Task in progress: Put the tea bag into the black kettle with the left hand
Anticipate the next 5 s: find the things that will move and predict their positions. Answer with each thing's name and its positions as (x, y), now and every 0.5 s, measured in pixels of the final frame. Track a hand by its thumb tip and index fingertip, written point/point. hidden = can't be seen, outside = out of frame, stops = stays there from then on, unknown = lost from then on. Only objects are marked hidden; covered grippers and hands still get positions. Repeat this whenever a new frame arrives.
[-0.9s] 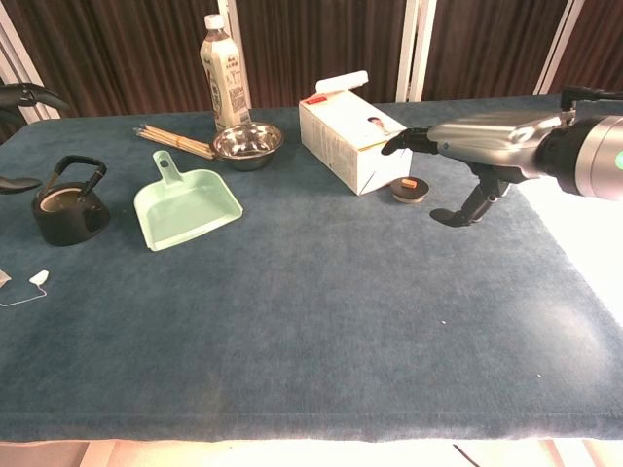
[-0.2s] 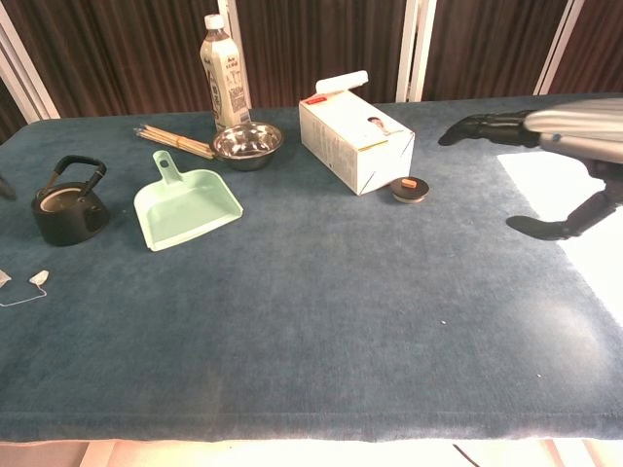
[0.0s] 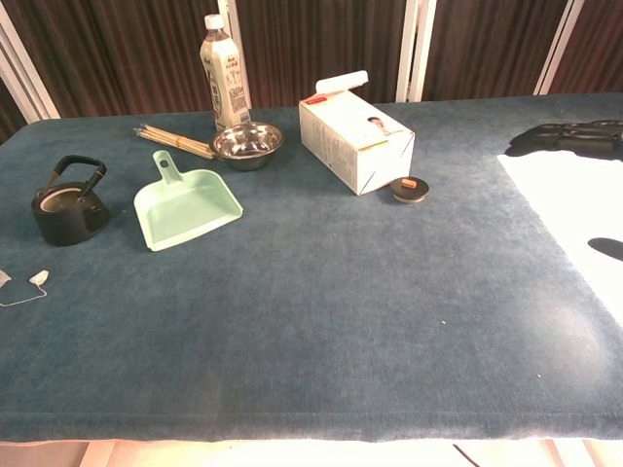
tea bag with string and tag: (2, 279) (2, 279) (2, 279) hidden hidden hidden hidden (47, 188) (65, 162) (81, 167) (84, 168)
left robot hand: outside (10, 288)/(23, 254) (32, 283)/(42, 258) (38, 282)/(46, 267) (41, 282)/(46, 275) (37, 276)/(39, 271) (32, 267)/(34, 261) outside outside (16, 84)/(16, 77) (16, 83)/(17, 77)
right robot hand: (589, 242)/(506, 153) (621, 245)/(546, 161) (620, 248)/(545, 166) (621, 247)/(552, 164) (621, 247)/(557, 162) (621, 248)/(560, 163) (621, 249)/(561, 164) (621, 249)/(564, 163) (621, 250)/(568, 165) (621, 250)/(580, 165) (621, 248)/(590, 163)

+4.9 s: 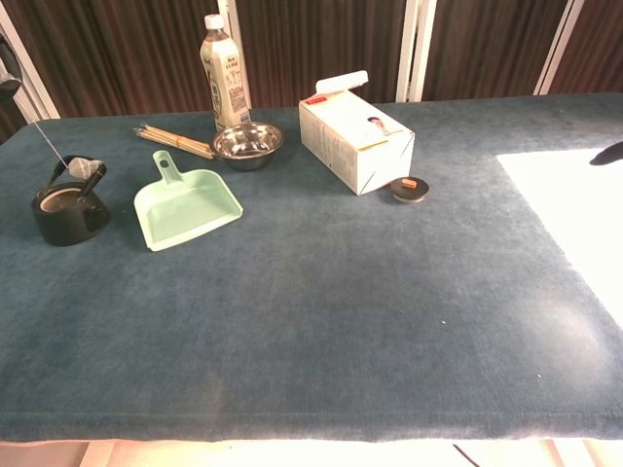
tea bag with string and tag: (84, 168) (84, 166) (15, 209) (38, 196) (57, 188) (60, 198) (60, 198) (60, 198) (60, 200) (59, 204) (57, 207)
left robot hand: (19, 83)/(19, 77) (8, 83)/(9, 77) outside outside outside (7, 175)/(10, 170) (5, 285)/(49, 184) (18, 233)/(58, 178) (23, 212)/(61, 187) (25, 218)/(58, 184) (32, 202)/(61, 149)
right robot hand: (621, 248)/(591, 162) (621, 250)/(585, 165) (621, 255)/(575, 170) (621, 255)/(577, 170) (621, 256)/(578, 171) (621, 260)/(577, 175) (621, 260)/(579, 175) stops

